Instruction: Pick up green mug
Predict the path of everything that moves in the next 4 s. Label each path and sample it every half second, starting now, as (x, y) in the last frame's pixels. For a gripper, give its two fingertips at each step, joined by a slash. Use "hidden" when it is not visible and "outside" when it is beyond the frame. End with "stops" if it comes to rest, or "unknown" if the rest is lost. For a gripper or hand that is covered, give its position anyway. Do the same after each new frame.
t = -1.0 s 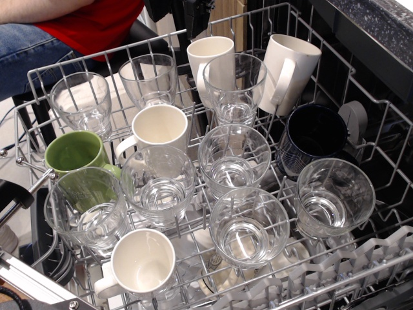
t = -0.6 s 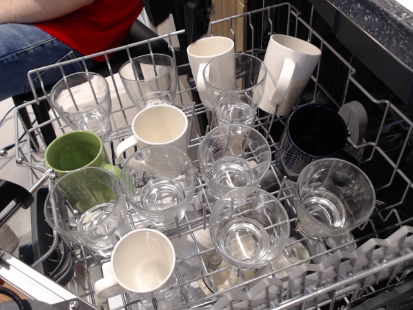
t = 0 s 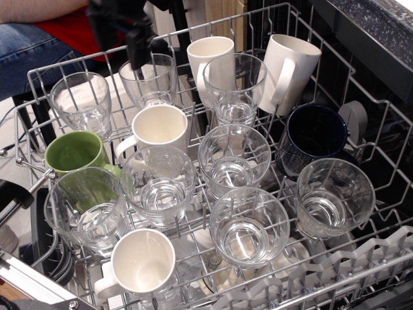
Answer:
green mug: (82, 171) (82, 171) (82, 171) (82, 171) (82, 171) (81, 171) (81, 170) (75, 151) (62, 124)
black robot gripper: (103, 50)/(136, 69) (68, 91)/(105, 106) (78, 141)/(115, 158) (75, 150)/(112, 162) (80, 158)/(116, 167) (91, 159)/(108, 164) (92, 159)/(106, 163) (88, 141)/(102, 148) (76, 112)/(90, 119)

